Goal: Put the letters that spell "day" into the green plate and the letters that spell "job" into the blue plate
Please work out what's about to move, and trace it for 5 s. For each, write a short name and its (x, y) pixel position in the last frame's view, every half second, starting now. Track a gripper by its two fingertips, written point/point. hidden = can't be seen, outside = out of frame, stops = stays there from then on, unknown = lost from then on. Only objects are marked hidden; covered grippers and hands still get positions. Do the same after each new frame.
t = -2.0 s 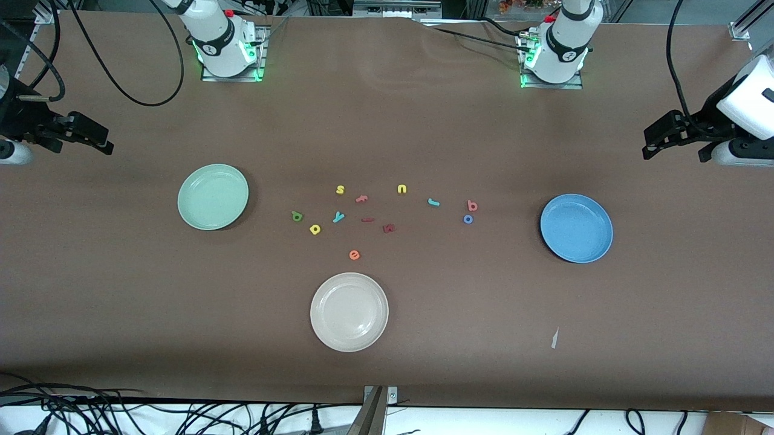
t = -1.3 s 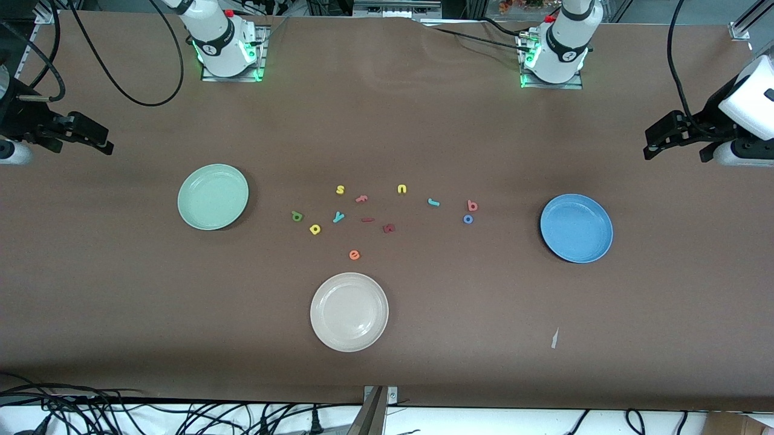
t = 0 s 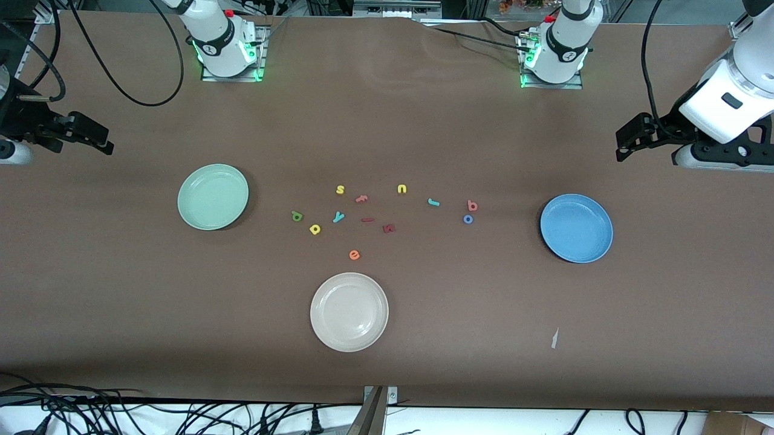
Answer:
robot's left gripper: (619, 156)/(670, 159) (622, 156)/(673, 159) (644, 161)/(695, 160) (649, 162)/(699, 161) (648, 160)/(698, 159) (648, 159)/(698, 158) (647, 159)/(698, 157) (647, 158)/(697, 157) (645, 158)/(695, 157) (613, 156)/(661, 158) (567, 158)/(610, 165)
robot's right gripper: (63, 149)/(110, 151) (63, 149)/(110, 151) (63, 149)/(110, 151) (63, 149)/(110, 151) (63, 149)/(110, 151) (63, 149)/(110, 151) (63, 149)/(110, 151) (67, 144)/(113, 146) (132, 158)/(176, 153) (221, 198)/(257, 194) (267, 206)/(299, 210)

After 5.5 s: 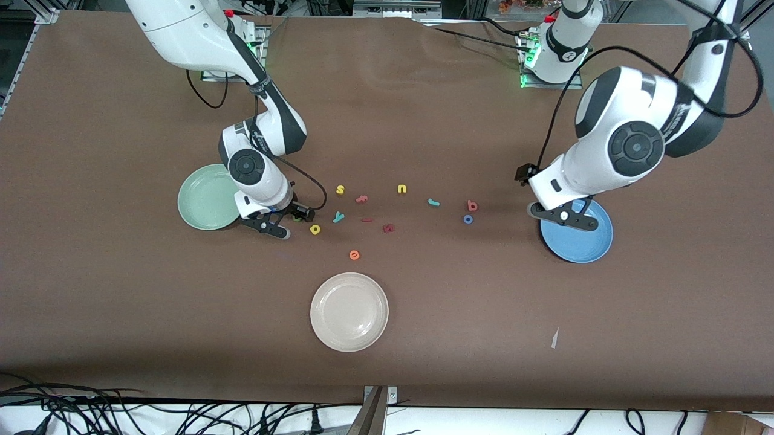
green letter d: (296, 216) hidden hidden hidden hidden hidden hidden hidden (216, 195) stops
robot's left gripper: (524, 181)/(562, 191) (500, 195)/(534, 204) (473, 202)/(504, 211) (462, 202)/(492, 210) (461, 199)/(490, 207) (457, 196)/(485, 204) (465, 202)/(477, 205) (469, 206)/(478, 209) (475, 212)/(484, 214) (520, 219)/(530, 222) (554, 213)/(565, 217)
robot's right gripper: (283, 211)/(305, 219) (287, 212)/(302, 220) (290, 215)/(300, 220) (245, 207)/(257, 210) (202, 194)/(214, 195) (197, 195)/(226, 196) (243, 217)/(275, 221) (281, 222)/(307, 236) (298, 225)/(317, 237) (305, 226)/(317, 234) (308, 227)/(315, 232)

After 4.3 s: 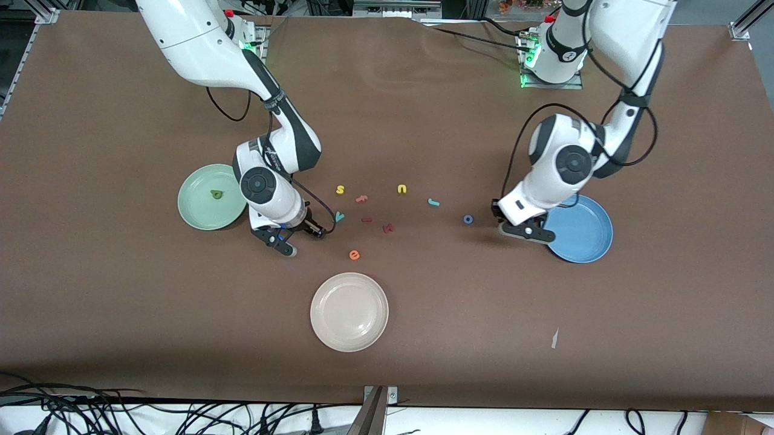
robot's left gripper: (500, 219)/(510, 221) (545, 216)/(554, 219) (556, 202)/(578, 211) (521, 194)/(549, 208) (472, 188)/(500, 201) (455, 193)/(481, 203) (456, 202)/(481, 212) (455, 216)/(481, 224) (454, 215)/(475, 222) (461, 219)/(470, 222) (483, 220)/(492, 222)
robot's right gripper: (302, 225)/(318, 235) (306, 226)/(317, 233) (304, 226)/(312, 231) (245, 210)/(255, 211) (208, 189)/(218, 189) (219, 184)/(229, 184) (224, 188)/(254, 192) (279, 207)/(308, 219) (311, 213)/(334, 230) (328, 206)/(347, 222) (333, 212)/(343, 221)

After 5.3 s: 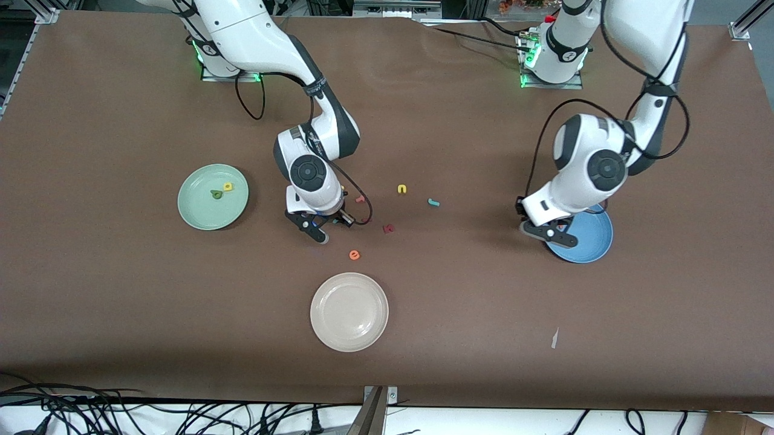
robot's left gripper: (525, 217)/(535, 220) (563, 217)/(573, 221) (555, 216)/(575, 224) (494, 203)/(512, 213) (441, 191)/(459, 203) (426, 191)/(443, 205) (428, 197)/(439, 207) (429, 199)/(438, 206) (430, 200)/(439, 207) (437, 207)/(447, 214) (451, 211)/(461, 218)
robot's right gripper: (334, 215)/(341, 220) (298, 216)/(306, 220) (236, 209)/(245, 211) (218, 205)/(226, 206) (209, 206)/(234, 208) (202, 209)/(237, 209) (153, 208)/(193, 207) (96, 200)/(142, 195) (72, 181)/(118, 177) (49, 155)/(97, 151) (28, 148)/(75, 146)

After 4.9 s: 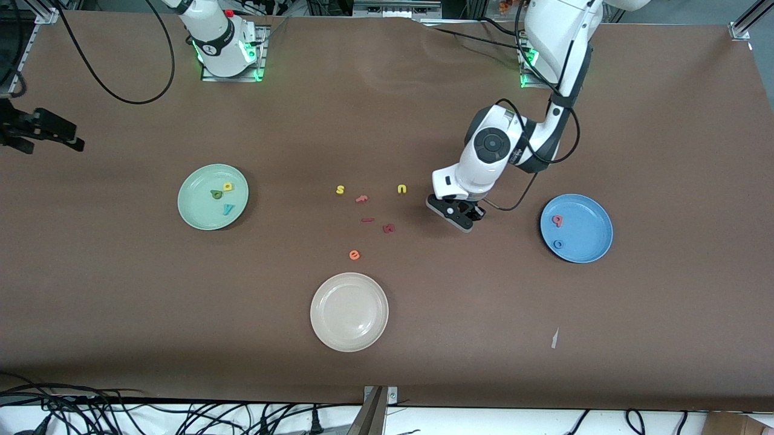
robot's left gripper: (448, 210)/(458, 217) (488, 219)/(499, 226) (560, 224)/(572, 230) (588, 219)/(600, 225) (579, 212)/(609, 227) (591, 199)/(625, 215) (628, 161)/(670, 180) (637, 107)/(689, 122) (647, 123)/(700, 129) stops

